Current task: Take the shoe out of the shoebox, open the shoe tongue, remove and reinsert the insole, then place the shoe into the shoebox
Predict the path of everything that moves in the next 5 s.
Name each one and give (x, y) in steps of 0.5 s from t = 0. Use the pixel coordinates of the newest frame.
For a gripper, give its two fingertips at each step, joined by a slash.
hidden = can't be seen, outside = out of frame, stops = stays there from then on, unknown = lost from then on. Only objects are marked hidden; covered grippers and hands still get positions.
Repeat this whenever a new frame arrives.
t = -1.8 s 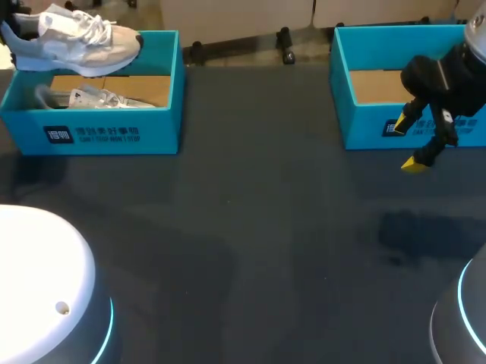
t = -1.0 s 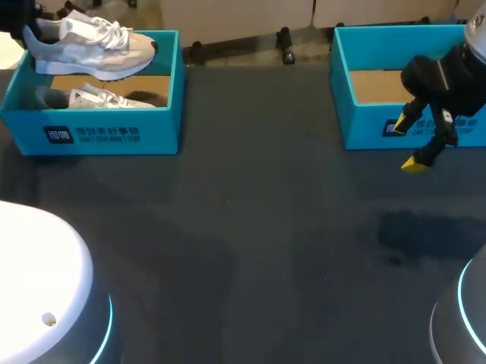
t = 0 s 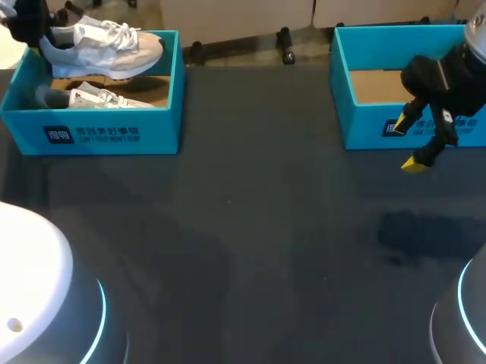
white and beige sneaker: (102, 50) (109, 62) (111, 74) stops
robot's left gripper: (48, 54)/(42, 54) (55, 65)/(48, 64) (59, 74)/(52, 73) (60, 77)/(54, 77) (69, 73)/(48, 72) (69, 56)/(42, 55) (60, 45)/(26, 45) (54, 46)/(18, 46) (44, 56)/(8, 54) (31, 76)/outside (39, 84)/(9, 81)

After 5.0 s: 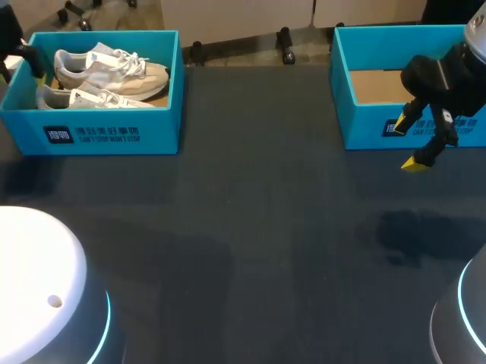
white sneaker with black N logo: (96, 112) (96, 112) (96, 112) (96, 112) (96, 112) (96, 111) (94, 99) (88, 77) (82, 55) (78, 47) (80, 49)
robot's left gripper: (39, 84)/(9, 81) (48, 93)/(21, 89) (49, 97)/(29, 95) (54, 102)/(31, 100) (55, 109)/(35, 107) (47, 114)/(38, 113) (40, 106)/(34, 105) (33, 77)/(26, 76) (24, 53)/(17, 52) (19, 48)/(11, 47) (19, 49)/(12, 48)

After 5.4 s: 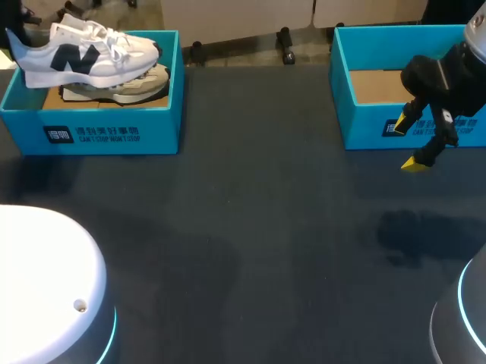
white sneaker with black N logo: (85, 56) (102, 79) (126, 108) (144, 145) (174, 174) (204, 192) (214, 196) (220, 212) (222, 225) stops
robot's left gripper: (22, 60)/(14, 59) (36, 80)/(28, 79) (57, 109)/(49, 108) (71, 146)/(63, 145) (100, 175)/(91, 174) (128, 187)/(119, 185) (141, 194)/(133, 194) (150, 209)/(143, 208) (156, 222)/(149, 221) (170, 215)/(133, 212) (166, 198)/(124, 205)

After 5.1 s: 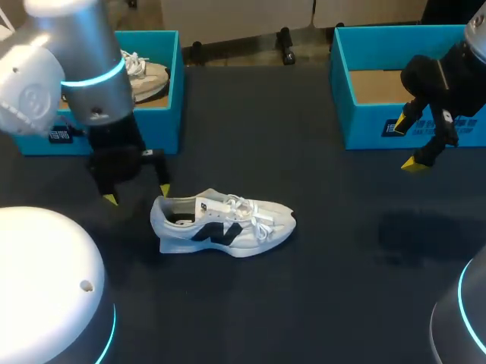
robot's left gripper: (162, 194)/(120, 202) (155, 190)/(113, 200) (135, 180)/(96, 203) (124, 181)/(90, 208) (106, 178)/(81, 212) (97, 190)/(76, 225) (95, 193)/(76, 228) (103, 193)/(95, 226) (126, 202)/(123, 235) (149, 207)/(146, 239) (166, 210)/(164, 242)

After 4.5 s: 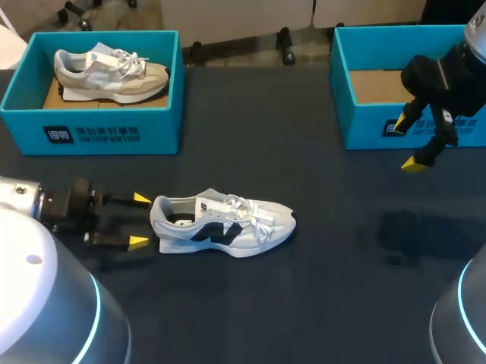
robot's left gripper: (149, 207)/(146, 239) (166, 210)/(164, 242) (179, 213)/(177, 246) (184, 215)/(182, 243) stops
robot's right gripper: (407, 170)/(399, 135) (407, 170)/(399, 135) (407, 170)/(399, 135) (407, 170)/(399, 135) (407, 170)/(399, 135) (407, 170)/(399, 135) (352, 135)/(364, 107) (288, 116)/(317, 98) (259, 121)/(292, 105) (252, 128)/(289, 119) (220, 145)/(262, 145)

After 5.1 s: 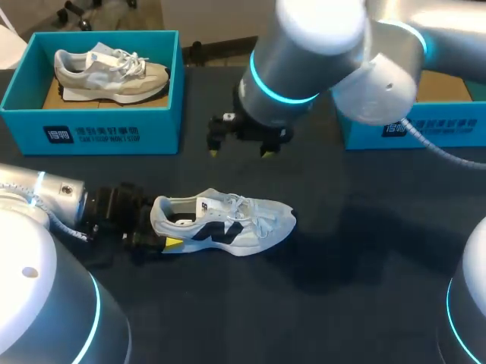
robot's right gripper: (216, 151)/(259, 152) (203, 165)/(246, 169) (205, 176)/(248, 179) (196, 194)/(238, 195) (189, 205)/(231, 203) (184, 213)/(225, 207) (189, 216)/(229, 206) (193, 219)/(232, 208) (202, 220)/(239, 208) (213, 212)/(250, 200) (228, 199)/(246, 194)

